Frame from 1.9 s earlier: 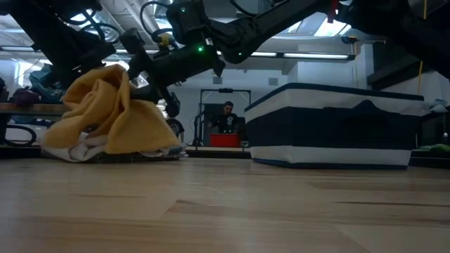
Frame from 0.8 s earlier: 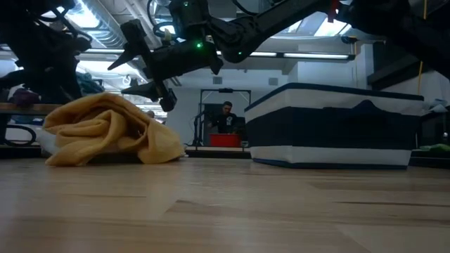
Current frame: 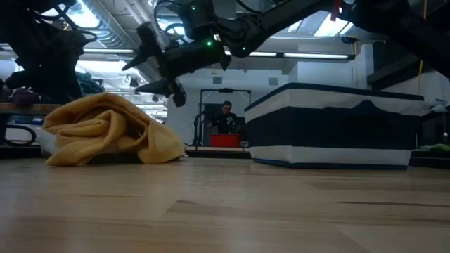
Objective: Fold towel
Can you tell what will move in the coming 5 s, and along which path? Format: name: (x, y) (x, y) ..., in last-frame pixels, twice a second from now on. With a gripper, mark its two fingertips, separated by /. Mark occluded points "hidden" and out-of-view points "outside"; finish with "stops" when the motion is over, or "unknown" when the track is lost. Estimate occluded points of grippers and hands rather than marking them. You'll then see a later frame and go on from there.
yellow towel: (112, 131) (112, 131) (112, 131) (124, 136) (132, 136) (116, 134) stops
white towel: (105, 143) (105, 143) (105, 143) (118, 146) (142, 151) stops
dark gray checked towel: (129, 156) (129, 156) (129, 156) (137, 159) (154, 163) stops
navy and white striped basket: (333, 126) (333, 126) (333, 126) (333, 126) (333, 126) (334, 126) (338, 127) (354, 127) stops
robot's left gripper: (73, 106)/(80, 102) (99, 91)/(107, 84) (110, 114)/(118, 111) (116, 155)/(125, 154) (122, 158)/(131, 150) (137, 125)/(145, 115) (147, 81)/(152, 69) (127, 85)/(133, 76) (89, 102)/(92, 96) (46, 124)/(64, 113) (53, 137)/(79, 128)
robot's right gripper: (123, 67)/(135, 87) (159, 96)/(171, 110) (165, 117)/(179, 129) (159, 111)/(172, 125) (174, 88)/(186, 101) (188, 94)/(199, 109) (218, 116)/(229, 124) (226, 115)/(236, 124) (220, 108)/(231, 121) (217, 103)/(229, 118) (214, 112)/(227, 125)

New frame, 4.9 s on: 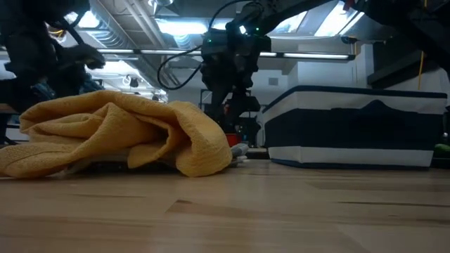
robot's left gripper: (48, 133)/(73, 123) (64, 158)/(90, 150) (78, 127)/(96, 116) (88, 108)/(98, 100) (116, 112)/(121, 107) (127, 129)/(131, 124) (135, 133)/(142, 130) (131, 155)/(137, 152) (128, 157)/(134, 151) (116, 159)/(123, 152) (109, 160)/(115, 151)
robot's right gripper: (213, 108)/(225, 124) (217, 127)/(233, 138) (201, 107)/(216, 121) (174, 77)/(193, 94) (158, 65)/(187, 84) (165, 85)/(197, 103) (166, 94)/(187, 118) (187, 90)/(213, 119) (201, 120)/(231, 145) (176, 146)/(195, 173) (177, 144)/(195, 169)

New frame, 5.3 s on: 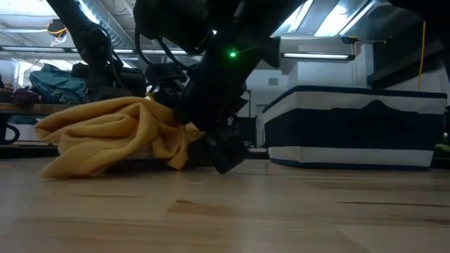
yellow towel: (116, 136) (118, 136) (125, 122) (132, 108) (158, 83) (196, 52) (237, 34) (262, 28) (286, 14) (323, 11) (359, 40)
white towel: (131, 149) (128, 148) (136, 132) (143, 116) (161, 90) (185, 56) (213, 38) (233, 34) (256, 21) (290, 18) (328, 43)
dark gray checked towel: (146, 163) (143, 162) (155, 149) (166, 136) (180, 110) (196, 77) (219, 59) (238, 55) (254, 43) (280, 42) (311, 62)
robot's left gripper: (110, 160)/(115, 151) (111, 157)/(114, 153) (125, 127)/(125, 127) (143, 94)/(144, 93) (155, 70)/(155, 70) (180, 21)/(179, 21) (217, 11)/(217, 11) (239, 8)/(239, 8) (243, 7)/(243, 7) outside (305, 21)/(305, 21)
robot's right gripper: (168, 139)/(184, 163) (166, 141)/(174, 152) (165, 126)/(169, 132) (162, 98)/(165, 102) (173, 75)/(176, 78) (204, 41)/(207, 43) (235, 32)/(239, 33) (251, 28)/(254, 29) (258, 23)/(262, 24) (275, 7)/(279, 8) (326, 48)/(330, 49)

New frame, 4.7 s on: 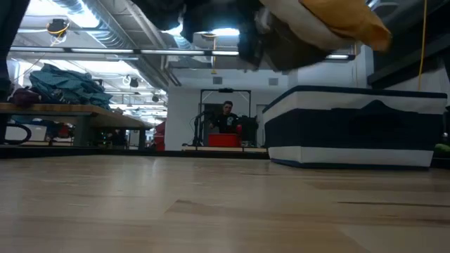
yellow towel: (341, 14) (371, 58) (374, 63) (381, 61) (372, 80) (349, 100) (345, 104) (338, 98) (339, 83) (353, 60) (367, 37)
white towel: (307, 20) (342, 59) (344, 63) (351, 60) (343, 84) hidden hidden hidden hidden hidden (349, 28)
dark gray checked towel: (294, 45) (322, 73) (327, 77) (335, 76) hidden hidden hidden hidden hidden hidden (354, 62)
navy and white striped basket: (354, 127) (354, 127) (354, 127) (354, 127) (351, 128) (340, 127) (337, 127) (334, 128) (334, 128) (338, 127) (343, 126)
robot's left gripper: outside (327, 35)/(327, 35) (334, 62)/(334, 62) (344, 38)/(344, 38) (337, 73)/(337, 73) (314, 102)/(315, 99) (312, 108)/(315, 101) (302, 107)/(305, 100) (297, 93)/(300, 86) (318, 74)/(320, 65) (333, 27)/(333, 19)
robot's right gripper: (291, 20)/(295, 20) (338, 66)/(342, 67) (343, 86)/(346, 87) (346, 68)/(349, 69) (338, 89)/(341, 90) (320, 111)/(324, 112) (315, 110)/(327, 113) (316, 102)/(329, 104) (314, 98)/(327, 102) (307, 83)/(319, 88) (315, 31)/(324, 43)

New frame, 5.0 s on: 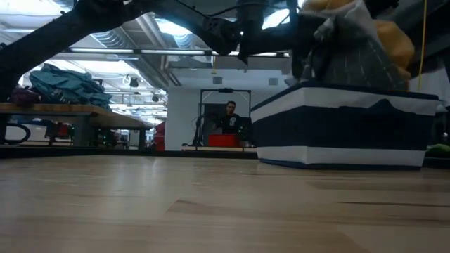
yellow towel: (367, 37) (366, 35) (368, 49) (366, 49) (367, 46) (366, 44) (366, 41) (366, 40) (367, 40) stops
white towel: (349, 28) (353, 32) (361, 52) (357, 53) (354, 48) (354, 45) stops
dark gray checked towel: (354, 62) (356, 65) (359, 78) (354, 79) stops
robot's left gripper: (333, 27)/(333, 19) (338, 23)/(339, 14) (343, 45)/(344, 36) (336, 51)/(337, 42) (336, 44)/(337, 36) (341, 38)/(342, 30) (340, 39)/(341, 32) (340, 40)/(341, 32) (338, 40)/(340, 33) stops
robot's right gripper: (315, 31)/(324, 43) (313, 28)/(322, 39) (308, 52)/(318, 62) (305, 52)/(315, 62) (310, 41)/(320, 51) (305, 32)/(314, 43) (306, 31)/(314, 43) (307, 31)/(316, 42) (316, 20)/(324, 32) (321, 19)/(329, 30) (328, 8)/(336, 20)

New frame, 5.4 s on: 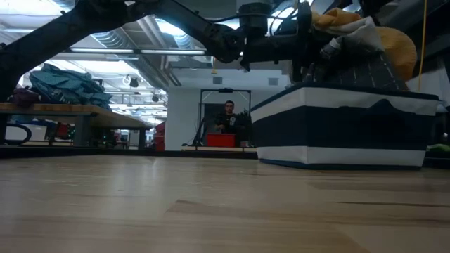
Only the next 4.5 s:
yellow towel: (370, 45) (369, 69) (359, 93) (342, 108) (332, 109) (327, 109) (322, 109) (320, 108) (320, 109) hidden
white towel: (354, 41) (349, 69) hidden hidden hidden hidden hidden hidden hidden hidden
navy and white striped basket: (343, 126) (343, 126) (343, 126) (336, 126) (328, 126) (327, 126) (325, 126) (324, 126) (324, 126) (312, 126)
robot's left gripper: (337, 38)/(339, 31) (334, 68)/(336, 61) (313, 102)/(316, 92) (292, 122)/(301, 111) (271, 90)/(277, 80) (243, 62)/(246, 52) (228, 56)/(231, 48) (226, 53)/(229, 45) stops
robot's right gripper: (319, 16)/(326, 29) (312, 46)/(321, 58) (303, 79)/(314, 89) (301, 82)/(312, 92) (300, 85)/(310, 95) (278, 111)/(289, 121) (266, 113)/(275, 124) (279, 66)/(288, 78) (315, 102)/(327, 107) (296, 151)/(308, 153)

